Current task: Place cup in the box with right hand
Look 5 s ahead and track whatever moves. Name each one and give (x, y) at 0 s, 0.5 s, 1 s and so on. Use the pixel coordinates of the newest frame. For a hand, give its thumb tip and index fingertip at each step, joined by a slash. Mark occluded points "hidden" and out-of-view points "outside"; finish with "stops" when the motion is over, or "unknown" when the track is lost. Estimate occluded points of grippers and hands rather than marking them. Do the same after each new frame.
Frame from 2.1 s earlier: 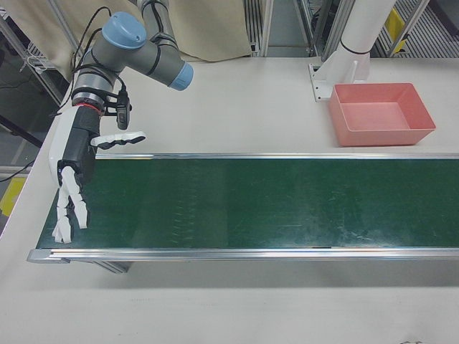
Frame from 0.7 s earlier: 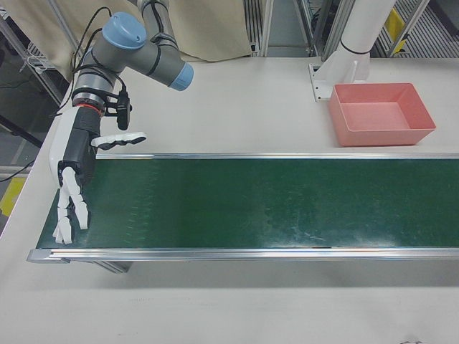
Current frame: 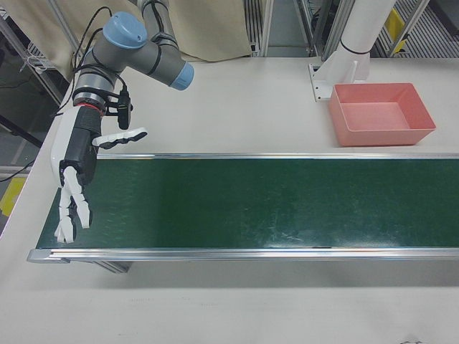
white five-fingered robot hand: (156, 128)/(97, 223) (156, 128)/(97, 223) (156, 128)/(97, 223) (156, 128)/(97, 223) (156, 131)/(99, 226) (157, 135)/(101, 229) (158, 133)/(103, 227) (160, 131)/(106, 227) (164, 132)/(111, 227) (172, 134)/(120, 226) (179, 135)/(129, 224)

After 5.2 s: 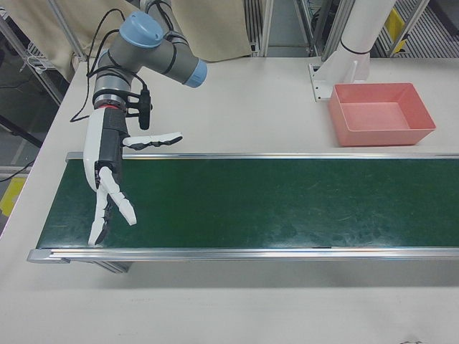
blue plastic cup: hidden hidden hidden hidden hidden (445, 185) (431, 185) (415, 185) (399, 185) (383, 185) (367, 185)
white five-fingered robot hand: (182, 136)/(133, 224) (202, 149)/(160, 230) (223, 157)/(186, 233) (244, 159)/(212, 231) (265, 160)/(237, 228) (283, 160)/(258, 226) (291, 156)/(269, 226) stops

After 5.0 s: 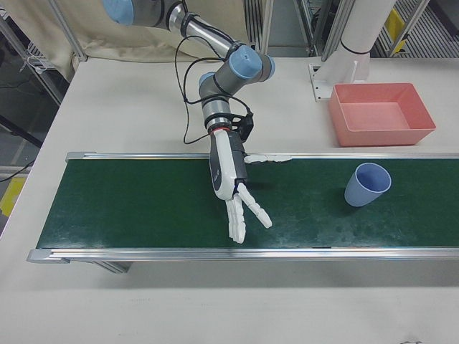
blue plastic cup: (368, 185) (352, 185) (336, 184) (320, 184) (305, 183) (289, 182) (298, 167) (314, 149) (333, 129) (370, 103) (376, 94)
white five-fingered robot hand: (292, 157)/(269, 226) (298, 157)/(277, 225) (305, 156)/(286, 224) (308, 158)/(292, 223) (307, 164)/(293, 222) (306, 170)/(295, 221) (318, 157)/(314, 206) (333, 138)/(337, 186) (351, 116)/(363, 164) (375, 85)/(404, 131) (381, 77)/(410, 119)

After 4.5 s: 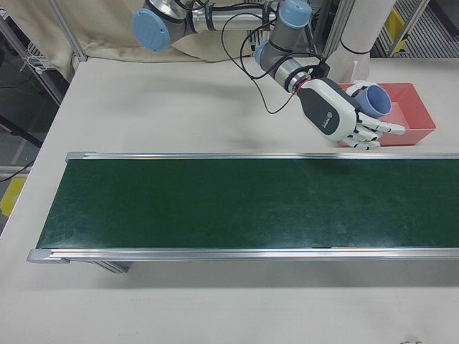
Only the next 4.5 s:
blue plastic cup: (371, 102) (376, 93) (381, 84) (387, 75) (377, 95) (366, 117) (371, 112) (376, 108) (379, 105) (379, 105)
white five-fingered robot hand: (376, 85)/(404, 130) (381, 76)/(410, 119) (386, 68)/(416, 107) (390, 60)/(422, 96) (393, 59)/(421, 95) (395, 60)/(420, 95) (368, 65)/(383, 107) (341, 71)/(346, 118) (277, 95)/(258, 153) (160, 147)/(94, 222)

